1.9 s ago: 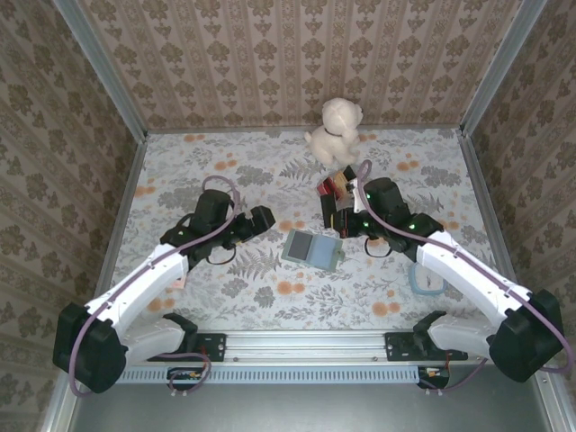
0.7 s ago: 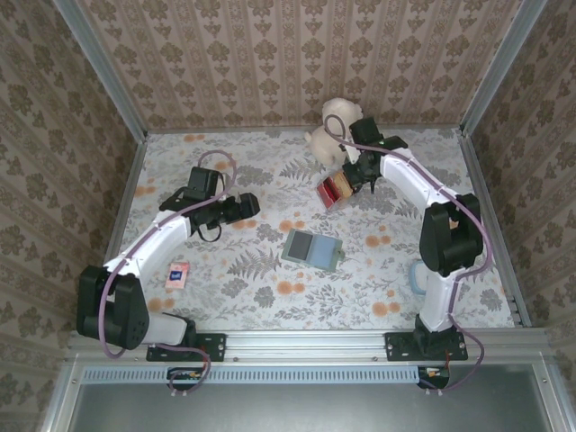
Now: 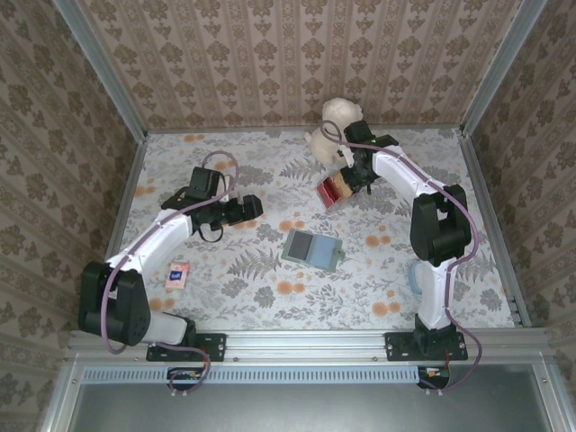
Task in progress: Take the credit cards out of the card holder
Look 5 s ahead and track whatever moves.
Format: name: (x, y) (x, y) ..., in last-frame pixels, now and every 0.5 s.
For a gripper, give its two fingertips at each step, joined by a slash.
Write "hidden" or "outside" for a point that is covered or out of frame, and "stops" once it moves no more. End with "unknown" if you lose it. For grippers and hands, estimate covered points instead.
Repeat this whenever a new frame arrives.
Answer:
robot's left gripper: (232, 219)/(258, 210) (236, 220)/(262, 211) (265, 230)/(288, 225) (272, 234)/(295, 227) (279, 232)/(297, 226) (287, 236)/(301, 230) (287, 239)/(299, 234) (289, 245)/(302, 240) stops
robot's right gripper: (354, 183)/(359, 181) (355, 174)/(368, 171) (338, 223)/(354, 226) (319, 248)/(333, 254) (318, 245)/(331, 250) (318, 242)/(331, 246) (316, 239)/(328, 242) stops

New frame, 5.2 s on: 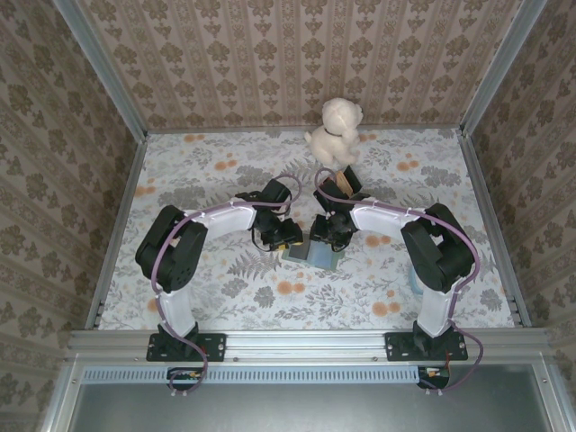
green card holder: (312, 249) (312, 249) (312, 249) (312, 249) (312, 249) (312, 249) (298, 249) (285, 251) stops
orange card: hidden hidden hidden hidden hidden (297, 247) (282, 248) (272, 252) (280, 251) (289, 250) (291, 250)
robot's left gripper: (287, 247)/(298, 243) (289, 247)/(300, 244) (288, 247)/(298, 244) (289, 247)/(297, 245) (292, 245)/(297, 244) (300, 243)/(301, 243) (280, 238)/(280, 238) (277, 247)/(284, 246) (283, 246)/(291, 244) (268, 243)/(274, 239) (278, 245)/(283, 242)
robot's right gripper: (316, 239)/(328, 242) (316, 239)/(328, 242) (316, 239)/(328, 242) (316, 239)/(328, 242) (316, 239)/(328, 242) (315, 238)/(327, 242) (306, 230)/(319, 234) (297, 232)/(309, 237) (296, 234)/(306, 238) (303, 231)/(312, 234) (293, 245)/(301, 246)

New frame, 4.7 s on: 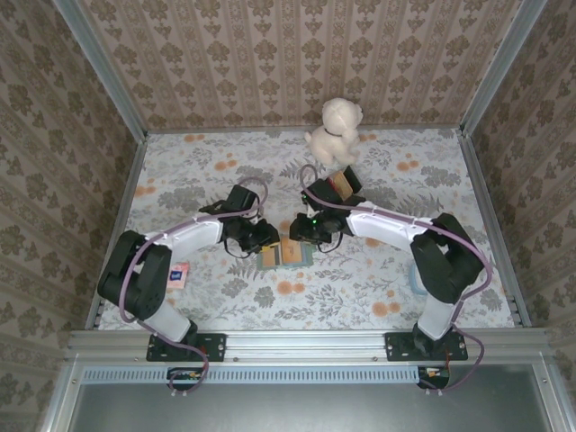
orange card: (291, 250) (291, 250) (291, 250) (291, 250) (291, 250) (290, 250) (289, 250) (289, 250) (288, 250) (285, 250) (277, 245)
robot's left gripper: (272, 245)/(277, 242) (280, 246)/(284, 243) (281, 248)/(285, 246) (279, 250)/(282, 248) (280, 250)/(282, 248) (280, 249)/(280, 249) (267, 247)/(267, 247) (277, 254)/(281, 251) (279, 252)/(281, 251) (280, 250)/(280, 250) (268, 247)/(268, 247)
robot's right gripper: (293, 237)/(301, 238) (295, 246)/(302, 247) stops

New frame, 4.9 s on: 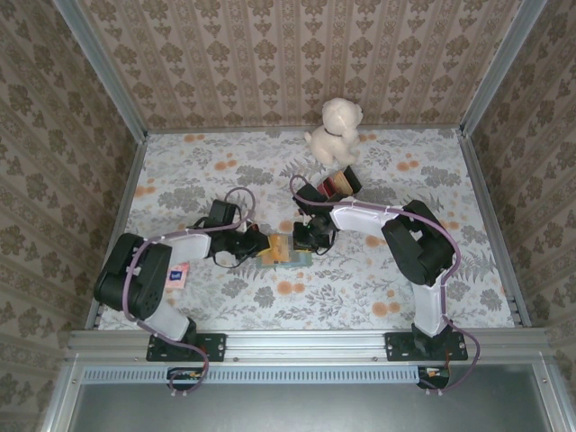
orange card: (279, 248) (270, 231) (267, 214) (277, 200) (311, 190) (342, 182) stops
robot's left gripper: (271, 247)/(271, 247) (256, 242)/(256, 242) (262, 210)/(262, 210) (265, 204)/(266, 203) (243, 232)/(258, 217) (236, 236)/(259, 218) (238, 237)/(261, 220) (238, 242)/(260, 225) (237, 241)/(260, 224) (244, 252)/(265, 237) (255, 254)/(271, 242)
robot's right gripper: (298, 249)/(301, 250) (288, 241)/(297, 244) (273, 201)/(285, 212) (275, 200)/(275, 200) (316, 182)/(317, 182) (342, 179)/(342, 178) (345, 180)/(345, 180) (341, 183)/(347, 181) (342, 180)/(355, 180) (297, 239)/(309, 242) (290, 251)/(300, 254)

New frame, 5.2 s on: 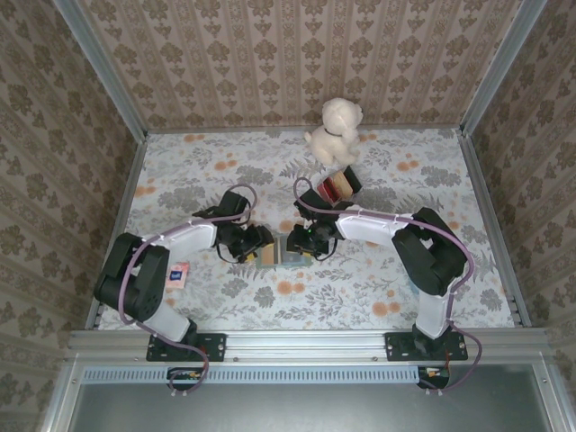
robot's left gripper: (256, 255)/(270, 245) (257, 256)/(269, 247) (258, 256)/(267, 250) (256, 257)/(264, 252) (250, 255)/(257, 250) (235, 247)/(242, 241) (265, 243)/(270, 240) (271, 245)/(276, 242) (273, 249)/(278, 246) (275, 247)/(279, 245) (279, 244)/(282, 242)
robot's right gripper: (291, 250)/(301, 253) (291, 250)/(302, 252) (284, 251)/(294, 253) (279, 251)/(288, 254) (267, 247)/(276, 250) (262, 245)/(273, 248) (289, 241)/(299, 242) stops

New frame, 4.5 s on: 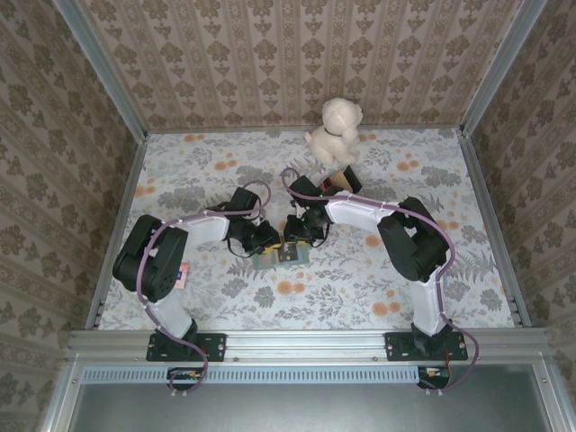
black printed card: (287, 248) (286, 248) (285, 248) (284, 248) (284, 248) (284, 248) (283, 247) (274, 247) (265, 246) (268, 221) (274, 208)
robot's left gripper: (275, 247)/(279, 245) (279, 244)/(282, 242) (276, 245)/(276, 245) (270, 246)/(270, 246) (266, 243)/(272, 238) (269, 247)/(275, 242) (273, 242)/(277, 239) (276, 241)/(276, 241) (258, 237)/(258, 237) (258, 214)/(258, 214) (261, 200)/(261, 200)
robot's right gripper: (289, 241)/(297, 241) (289, 242)/(296, 242) (290, 240)/(297, 241) (290, 239)/(297, 240) (289, 241)/(295, 242) (289, 241)/(294, 242) (289, 242)/(294, 242) (289, 242)/(293, 243) (289, 241)/(295, 242) (271, 205)/(286, 211) (271, 200)/(276, 207)

